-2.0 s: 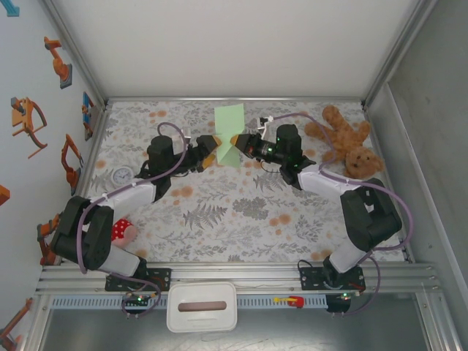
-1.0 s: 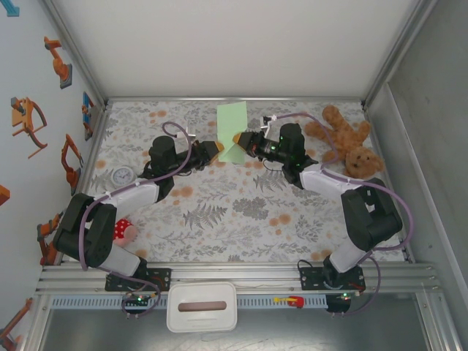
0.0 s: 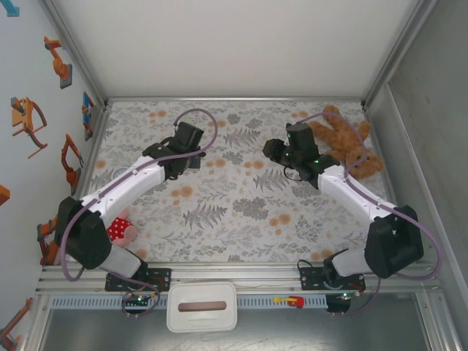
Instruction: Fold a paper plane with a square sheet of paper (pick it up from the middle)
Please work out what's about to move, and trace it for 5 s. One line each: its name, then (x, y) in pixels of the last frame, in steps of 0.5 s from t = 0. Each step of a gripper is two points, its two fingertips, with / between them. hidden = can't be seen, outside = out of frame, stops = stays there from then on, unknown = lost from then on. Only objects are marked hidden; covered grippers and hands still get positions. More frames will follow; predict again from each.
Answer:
light green paper sheet: hidden (191, 168) (194, 170) (197, 171) (199, 172) (226, 178) stops
robot's left gripper: (187, 153)/(188, 153) (201, 171)/(204, 172) (209, 173)/(223, 171) (166, 184)/(186, 171) (162, 183)/(181, 170) (178, 183)/(196, 170) (198, 185)/(210, 174) (209, 191)/(217, 184) (213, 192)/(219, 187) (214, 190)/(220, 185) (218, 186)/(223, 183)
robot's right gripper: (266, 147)/(273, 150) (279, 152)/(285, 155) (271, 160)/(276, 162) (209, 172)/(211, 173) (204, 182)/(206, 183) (232, 188)/(233, 188) (233, 188)/(234, 189) (236, 193)/(237, 194) stops

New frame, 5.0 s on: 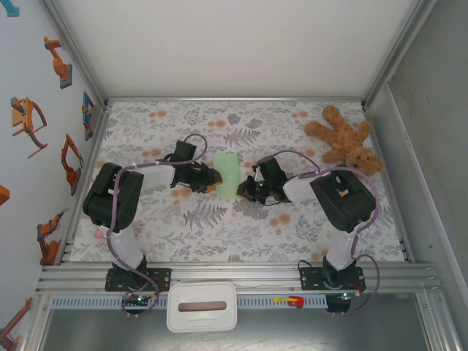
light green paper sheet: (227, 176) (227, 176) (227, 176) (226, 176) (226, 175) (225, 176) (223, 178) (221, 183) stops
robot's left gripper: (218, 186)/(223, 183) (220, 181)/(221, 179) (219, 181)/(220, 180) (219, 179)/(220, 179) (219, 180)/(219, 179) (218, 180)/(219, 180) (203, 176)/(209, 170) (215, 172)/(218, 169) (218, 174)/(221, 173) stops
robot's right gripper: (237, 193)/(237, 194) (237, 193)/(237, 193) (237, 174)/(250, 175) (219, 192)/(230, 182) (223, 194)/(230, 186) (225, 191)/(227, 189) (223, 195)/(223, 195) (220, 204)/(220, 203) (222, 197)/(222, 197) (224, 197)/(224, 197) (225, 195)/(225, 195)

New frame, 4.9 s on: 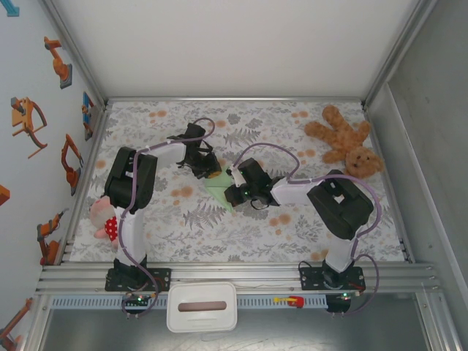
robot's left gripper: (219, 175)/(221, 174) (219, 175)/(221, 174) (217, 173)/(220, 171) (212, 175)/(214, 174) (212, 175)/(214, 174) (212, 175)/(214, 174) (213, 175)/(215, 173) (207, 177)/(211, 174) (217, 190)/(218, 188) (217, 193)/(218, 192) (217, 189)/(219, 188)

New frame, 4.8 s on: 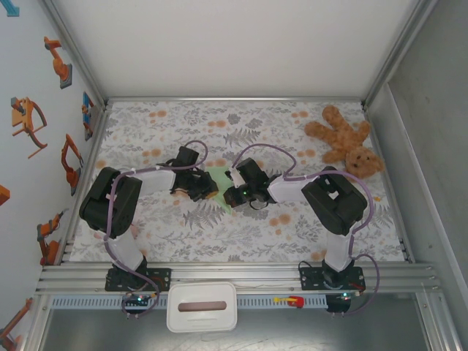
robot's left gripper: (216, 193)/(218, 192) (215, 175)/(217, 173) (216, 176)/(218, 174) (216, 176)/(217, 175) (215, 175)/(217, 174) (217, 187)/(219, 186) (218, 191)/(220, 190) (214, 196)/(216, 195) stops
robot's right gripper: (225, 199)/(225, 199) (225, 199)/(226, 199) (226, 199)/(226, 199) (226, 198)/(227, 198) (227, 198)/(227, 198) (227, 198)/(227, 198) (227, 198)/(227, 198) (226, 198)/(226, 198) (226, 198)/(226, 197) (228, 182)/(232, 182) (221, 199)/(221, 199)

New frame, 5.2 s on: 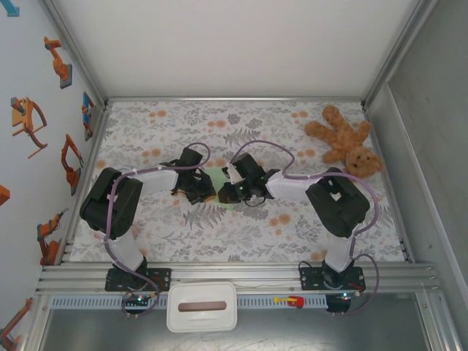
robot's left gripper: (213, 197)/(214, 196) (213, 197)/(214, 196) (213, 197)/(214, 196) (213, 197)/(214, 196) (213, 197)/(214, 196) (217, 190)/(218, 189) (218, 185)/(220, 184) (224, 188)/(227, 188) (221, 187)/(223, 186) (208, 180)/(211, 179) (195, 174)/(198, 172)
robot's right gripper: (218, 199)/(218, 199) (219, 203)/(219, 203) (219, 205)/(219, 205) (226, 212)/(227, 212) (233, 207)/(233, 207) (225, 198)/(225, 198) (228, 198)/(228, 198) stops

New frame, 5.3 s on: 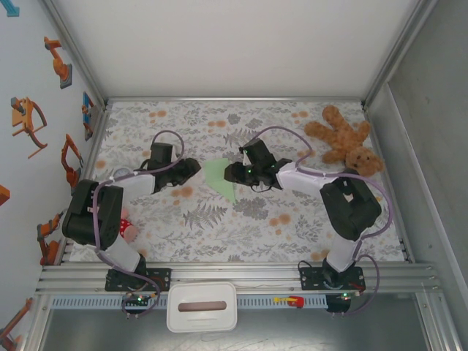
robot's left gripper: (193, 173)/(200, 168) (204, 185)/(210, 180) (207, 187)/(212, 182) (209, 186)/(213, 182) (213, 181)/(216, 178) stops
robot's right gripper: (226, 176)/(234, 178) (227, 178)/(230, 179) (226, 185)/(229, 186) (226, 185)/(228, 185) (226, 185)/(228, 185) (226, 184)/(229, 185) (234, 176)/(239, 175) (225, 194)/(231, 192) (224, 190)/(230, 188) (226, 189)/(232, 186) (228, 189)/(233, 186)

